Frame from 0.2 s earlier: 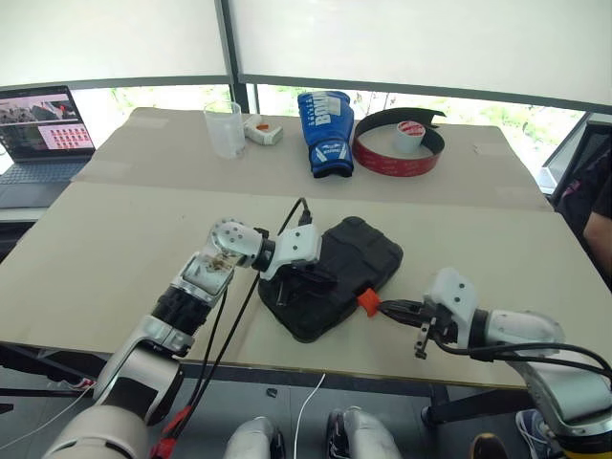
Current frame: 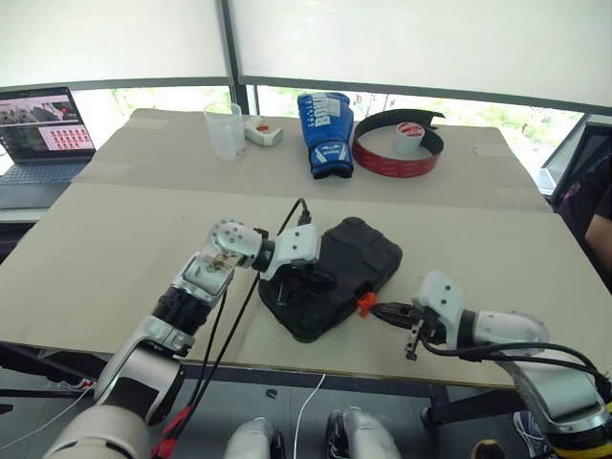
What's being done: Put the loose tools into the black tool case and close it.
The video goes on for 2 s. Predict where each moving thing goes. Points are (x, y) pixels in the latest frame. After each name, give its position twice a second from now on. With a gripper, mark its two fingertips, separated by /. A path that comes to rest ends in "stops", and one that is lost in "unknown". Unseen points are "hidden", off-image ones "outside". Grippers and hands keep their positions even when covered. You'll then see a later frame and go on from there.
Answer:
left gripper: (335, 284)/(337, 278) (334, 281)/(336, 276) (334, 277)/(336, 272) (335, 275)/(337, 270) (318, 273)/(319, 260)
right gripper: (369, 310)/(371, 306) (370, 311)/(372, 307) (364, 309)/(366, 306) (356, 295)/(358, 291) (367, 297)/(375, 285)

